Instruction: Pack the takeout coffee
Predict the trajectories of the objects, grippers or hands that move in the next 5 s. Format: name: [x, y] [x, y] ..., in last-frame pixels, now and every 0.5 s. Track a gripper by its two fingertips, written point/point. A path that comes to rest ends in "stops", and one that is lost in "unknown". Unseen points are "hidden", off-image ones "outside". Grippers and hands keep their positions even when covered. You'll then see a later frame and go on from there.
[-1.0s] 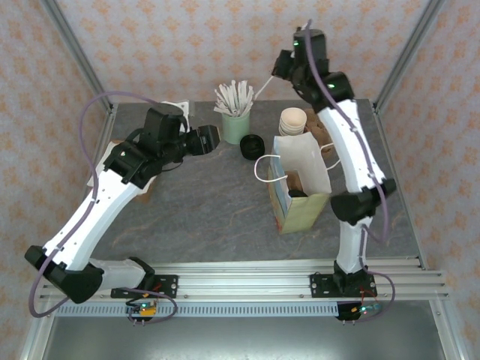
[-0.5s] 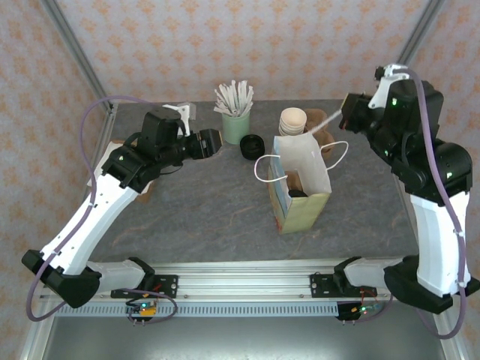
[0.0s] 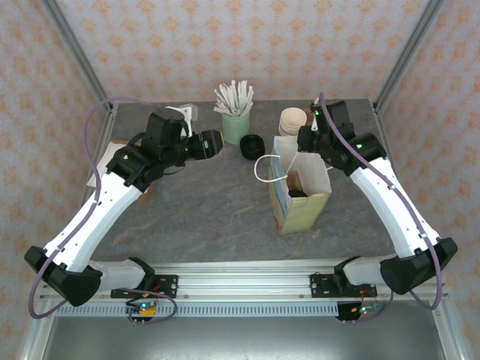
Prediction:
white paper-wrapped straw: [293, 160] [297, 166] [299, 171] stops
white napkin: [125, 168] [125, 168] [125, 168] [125, 168] [125, 168] [127, 168] [133, 166] [132, 128] [204, 125] [279, 124] [306, 147]
robot's left gripper: [202, 141]/[219, 138] [188, 140]/[207, 137] [146, 164]/[164, 157] [153, 160]/[165, 159] [156, 160]/[159, 160] [155, 159]/[157, 159] [146, 152]/[146, 152] [124, 127]/[125, 127] [194, 103]/[194, 103] [283, 94]/[283, 94] [315, 126]/[315, 126]
robot's right gripper: [303, 135]/[306, 135] [297, 130]/[309, 131] [261, 133]/[276, 129] [258, 137]/[272, 133] [257, 137]/[272, 132] [257, 139]/[272, 134] [258, 139]/[272, 134] [274, 130]/[291, 128] [306, 122]/[325, 123] [358, 122]/[378, 127] [368, 131]/[388, 139]

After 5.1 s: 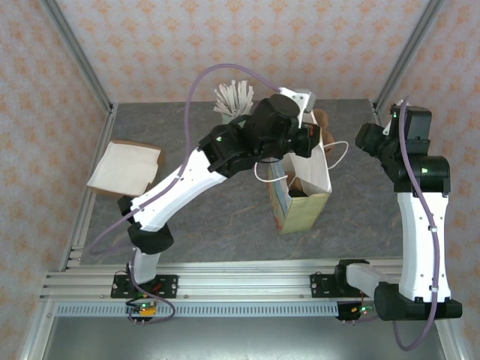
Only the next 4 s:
white napkin: [309, 152] [304, 166] [305, 168] [304, 167] [302, 166] [302, 166] [297, 164] [292, 163] [289, 162]
green paper bag with white handles: [299, 186] [299, 186] [299, 186] [299, 186] [299, 186] [299, 186] [295, 185] [291, 183] [289, 182]
robot's left gripper: [317, 131]/[317, 131] [311, 158]/[311, 158] [305, 153]/[315, 158] [200, 130]/[224, 132] [118, 159]/[148, 148] [122, 176]/[150, 166] [135, 172]/[162, 165] [139, 173]/[165, 169] [139, 173]/[165, 168]
robot's right gripper: [366, 133]/[386, 140] [362, 136]/[381, 143] [357, 134]/[375, 141] [376, 131]/[399, 142] [367, 160]/[394, 175] [352, 166]/[376, 179] [340, 165]/[363, 177] [333, 161]/[357, 171] [333, 162]/[357, 172]

